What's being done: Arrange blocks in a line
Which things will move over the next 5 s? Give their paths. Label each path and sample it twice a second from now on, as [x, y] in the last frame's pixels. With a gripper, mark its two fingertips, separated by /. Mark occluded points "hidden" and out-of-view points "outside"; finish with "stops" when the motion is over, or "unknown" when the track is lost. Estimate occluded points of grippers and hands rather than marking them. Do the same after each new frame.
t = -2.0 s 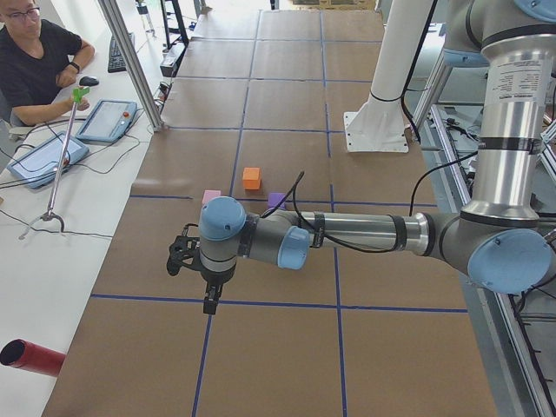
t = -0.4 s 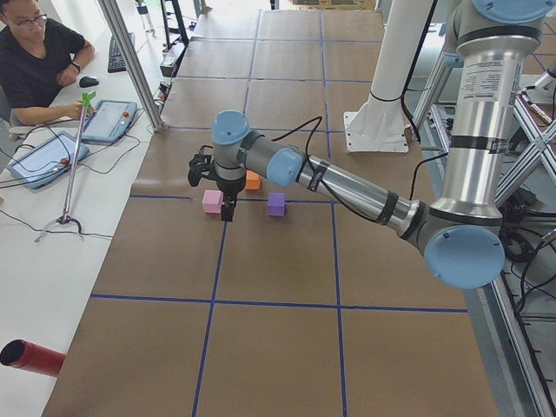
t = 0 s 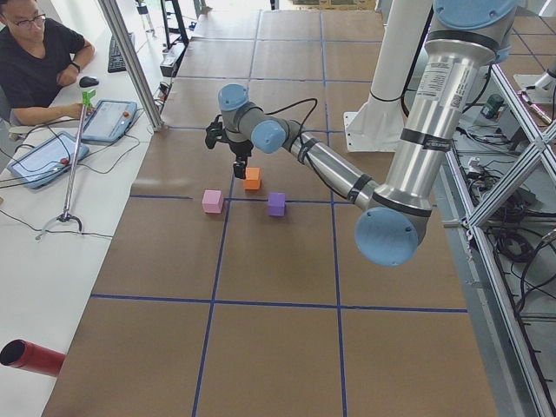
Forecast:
orange block: [252, 178] [252, 178] [252, 178] [252, 178] [252, 178] [252, 178] [252, 178] [245, 173] [237, 167] [231, 173] [227, 188]
black robot gripper: [239, 178]/[242, 173] [244, 177]/[246, 172] [247, 179]/[249, 173] [248, 182]/[251, 175] [250, 183]/[251, 176] [251, 184]/[252, 176] [252, 184]/[253, 176] [246, 179]/[247, 171] [238, 173]/[240, 165] [231, 178]/[233, 170] [227, 194]/[229, 185]

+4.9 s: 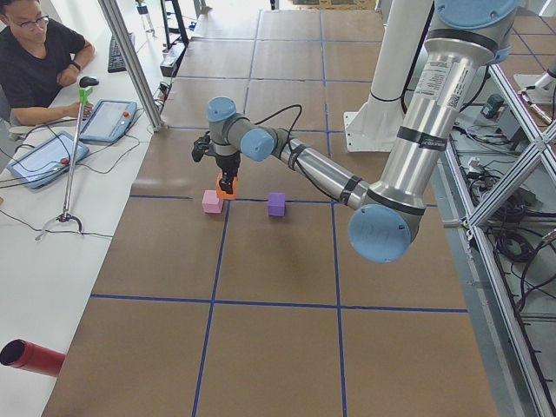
orange block: [227, 188] [234, 194] [241, 200] [243, 201] stops
black robot gripper: [226, 193]/[228, 184] [234, 200]/[236, 191] [242, 207]/[243, 197] [244, 208]/[245, 199] [246, 209]/[247, 200] [245, 211]/[247, 199] [229, 213]/[232, 205] [210, 215]/[217, 213] [190, 239]/[198, 241] [187, 295]/[196, 293] [199, 311]/[205, 305]

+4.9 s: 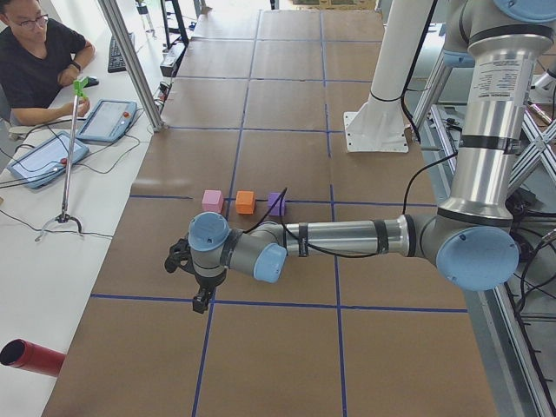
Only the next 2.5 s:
black robot gripper: [198, 312]/[205, 307] [203, 304]/[208, 295] [205, 306]/[210, 298] [206, 308]/[211, 301] [210, 311]/[215, 304] [216, 315]/[221, 306]

